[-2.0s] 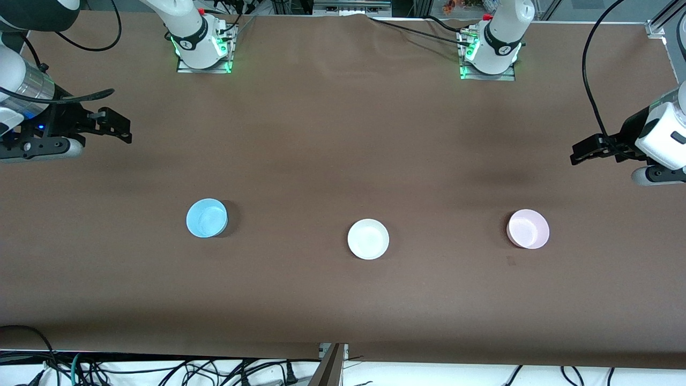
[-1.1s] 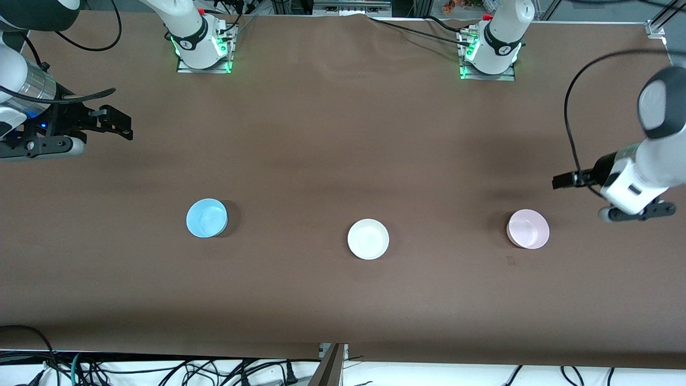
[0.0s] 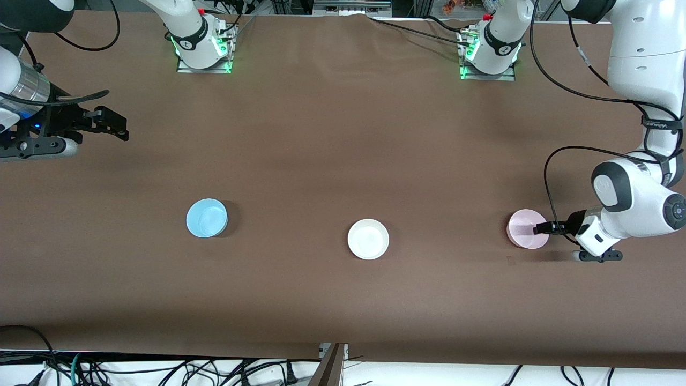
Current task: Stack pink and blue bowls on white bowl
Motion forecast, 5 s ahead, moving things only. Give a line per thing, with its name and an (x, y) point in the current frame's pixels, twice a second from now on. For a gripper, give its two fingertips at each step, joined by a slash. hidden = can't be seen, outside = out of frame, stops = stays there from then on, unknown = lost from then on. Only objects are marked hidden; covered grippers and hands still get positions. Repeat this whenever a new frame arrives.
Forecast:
pink bowl: (528, 228) (528, 228) (528, 229) (502, 231) (439, 235) (385, 238) (376, 238) (372, 239) stops
robot's left gripper: (535, 231)/(559, 231) (537, 231)/(554, 231) (543, 229)/(546, 229) (536, 234)/(536, 234) (455, 236)/(456, 236) (400, 233)/(401, 233) (391, 233)/(392, 233) (384, 231)/(385, 231) (384, 231)/(385, 230) (384, 231)/(385, 230) (381, 234)/(391, 230)
robot's right gripper: (83, 140)/(125, 137) (82, 140)/(123, 137) (81, 140)/(123, 137) (80, 142)/(122, 139) (80, 142)/(122, 139) (78, 151)/(121, 148) (70, 163)/(112, 163) (91, 172)/(131, 170) (102, 172)/(141, 170) (128, 187)/(165, 184) (154, 216)/(187, 214)

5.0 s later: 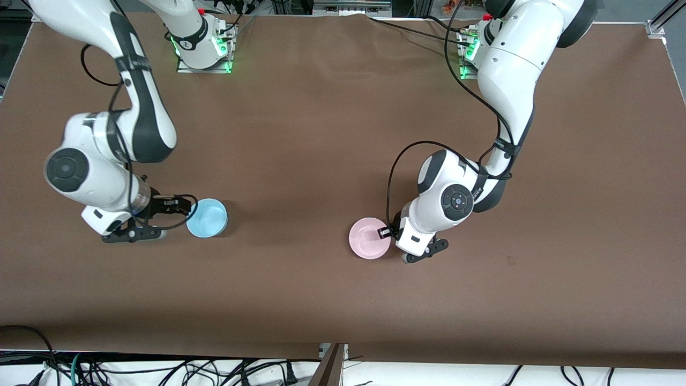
blue bowl: (207, 218) (207, 218) (208, 218) (223, 221) (275, 225) (342, 233) (366, 240) stops
robot's left gripper: (382, 233)/(390, 230) (413, 241)/(440, 228) (529, 216)/(565, 207) (577, 174)/(621, 169) (573, 168)/(616, 164) stops
robot's right gripper: (152, 215)/(185, 212) (174, 222)/(202, 220) (186, 220)/(197, 219) (201, 221)/(202, 221) (258, 218)/(259, 218) (333, 222)/(333, 223) (354, 226)/(355, 226) (355, 223)/(356, 223) (353, 224)/(354, 224) (351, 222)/(357, 226) (340, 216)/(362, 233)

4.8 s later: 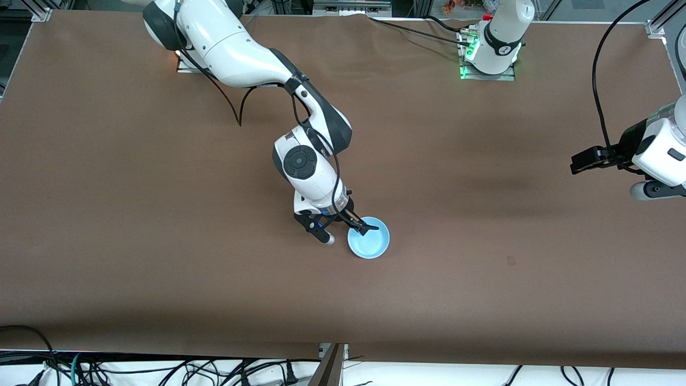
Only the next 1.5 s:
robot's right gripper: (346, 219)/(362, 232) (296, 216)/(322, 233) (172, 176)/(208, 186) (89, 134)/(130, 135)

